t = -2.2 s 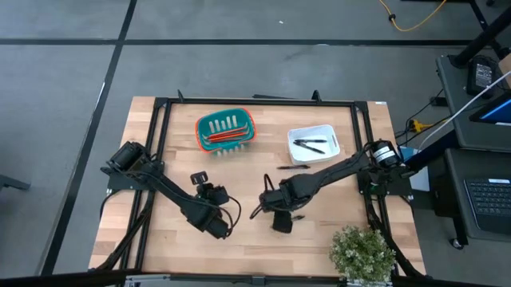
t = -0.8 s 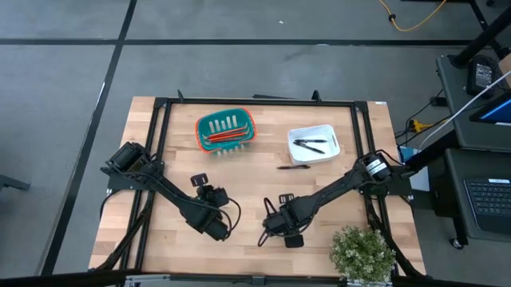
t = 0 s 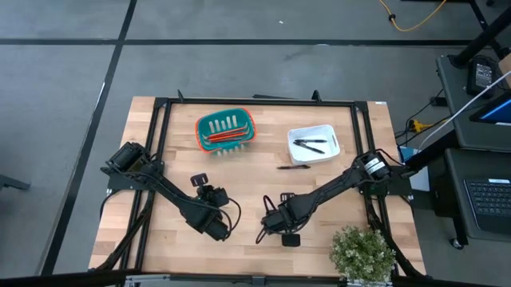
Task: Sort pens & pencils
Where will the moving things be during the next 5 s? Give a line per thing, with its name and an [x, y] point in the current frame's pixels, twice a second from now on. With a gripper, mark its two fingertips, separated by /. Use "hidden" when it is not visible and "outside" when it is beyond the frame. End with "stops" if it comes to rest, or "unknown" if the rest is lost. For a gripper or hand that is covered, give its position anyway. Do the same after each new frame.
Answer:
black pen: hidden hidden hidden hidden hidden hidden hidden [308, 142] hidden [316, 132] [313, 136]
black and grey pen: [311, 141] [311, 141] [311, 141] hidden hidden hidden hidden [311, 141] hidden [319, 128] [314, 134]
slim black pen: [309, 147] [309, 147] [309, 147] hidden hidden hidden hidden [309, 147] hidden [313, 135] hidden
robot's right gripper: [286, 220]/[286, 218] [297, 193]/[297, 191] [308, 156]/[308, 155] [312, 149]/[313, 148] [309, 148]/[311, 142] [301, 155]/[304, 148] [287, 188]/[288, 180] [286, 183]/[286, 176] [284, 175]/[285, 168] [283, 174]/[284, 167] [283, 180]/[284, 173]

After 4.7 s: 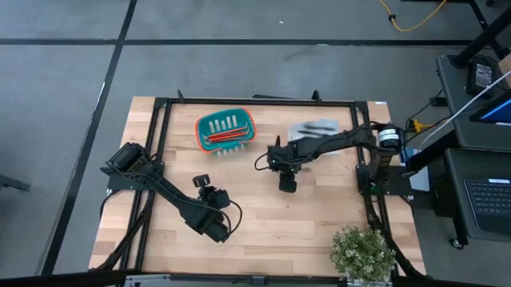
dark pen: [291, 168] hidden hidden hidden [286, 178] stops
black and grey pen: [319, 128] [311, 138] stops
robot's right gripper: [283, 177]/[284, 170] [282, 180]/[283, 175] [278, 188]/[279, 186] [280, 184]/[282, 179] [283, 182]/[286, 178] [286, 180]/[290, 176] [284, 179]/[288, 175] [285, 177]/[289, 173] [286, 178]/[290, 175] [287, 178]/[288, 177] [285, 180]/[286, 179]

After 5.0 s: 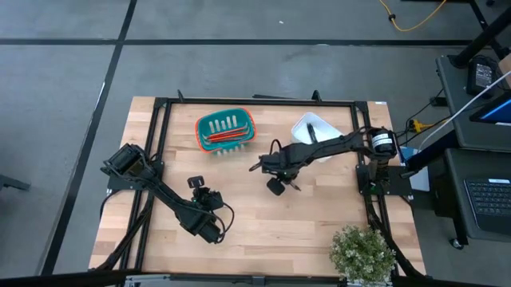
dark pen: [288, 179] hidden hidden hidden [312, 138] stops
robot's left gripper: [209, 189]/[210, 191] [209, 189]/[210, 191] [209, 190]/[210, 192] [209, 191]/[210, 193] [209, 191]/[209, 193] [209, 191]/[209, 193] [203, 183]/[204, 185] [192, 168]/[193, 171] [185, 155]/[186, 157] [202, 172]/[204, 175] [224, 172]/[224, 175]
robot's right gripper: [285, 180]/[286, 179] [303, 152]/[304, 151] [316, 135]/[316, 133] [312, 136]/[313, 135] [310, 137]/[311, 135] [319, 137]/[324, 131] [304, 161]/[309, 153] [320, 178]/[324, 169] [348, 169]/[349, 165] [335, 181]/[335, 177] [329, 176]/[329, 172]

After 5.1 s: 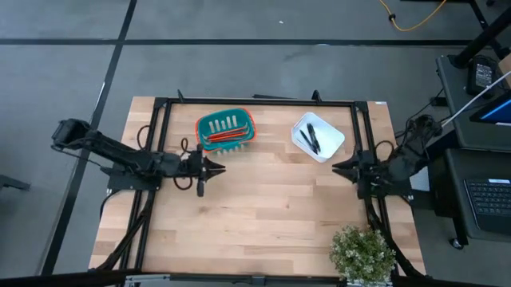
robot's left gripper: [225, 169]/[226, 172] [223, 171]/[223, 174] [231, 168]/[231, 171] [221, 158]/[221, 160] [222, 165]/[221, 167] [211, 157]/[210, 159] [199, 163]/[199, 165] stops
robot's right gripper: [331, 172]/[331, 168] [327, 171]/[327, 168] [324, 167]/[325, 164] [324, 166]/[324, 162] [324, 166]/[324, 162] [324, 166]/[324, 162] [324, 166]/[324, 162] [324, 166]/[324, 162] [324, 166]/[324, 162] [322, 174]/[321, 170] [323, 175]/[321, 171]

